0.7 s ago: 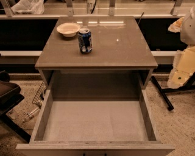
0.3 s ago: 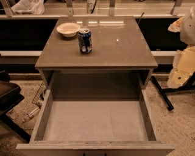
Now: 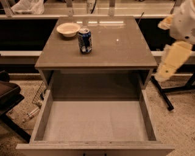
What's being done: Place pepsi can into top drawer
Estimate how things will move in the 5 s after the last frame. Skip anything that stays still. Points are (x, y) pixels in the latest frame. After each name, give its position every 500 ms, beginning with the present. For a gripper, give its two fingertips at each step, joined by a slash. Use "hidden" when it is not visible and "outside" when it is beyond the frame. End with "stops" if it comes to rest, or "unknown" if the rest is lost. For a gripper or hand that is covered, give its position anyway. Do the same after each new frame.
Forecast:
blue Pepsi can: (85, 41) (85, 41) (85, 41) (85, 41) (85, 41) (85, 41) (85, 41) (85, 41) (85, 41) (85, 39) (83, 36)
robot gripper: (158, 78)/(159, 25) (131, 63)/(138, 20) (108, 51)/(117, 13) (105, 51)/(114, 13) (97, 50)/(105, 15) (87, 49)/(94, 18) (84, 48)/(93, 21) (83, 46)/(92, 25) (80, 43)/(88, 28) (78, 40)/(86, 28) (76, 37)/(84, 24)

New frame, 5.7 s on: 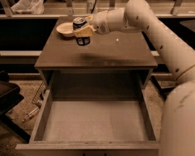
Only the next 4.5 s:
blue Pepsi can: (81, 31) (90, 41) (103, 55) (112, 68) (110, 79) (103, 93) (96, 103) (92, 108) stops
robot gripper: (74, 33)/(82, 19) (83, 44)/(92, 27) (95, 59)/(104, 41) (103, 73)/(113, 55) (102, 83)/(111, 66) (97, 99)/(104, 82) (91, 108)/(97, 92) (86, 113)/(92, 97) (86, 113)/(91, 97) (85, 115)/(89, 96)

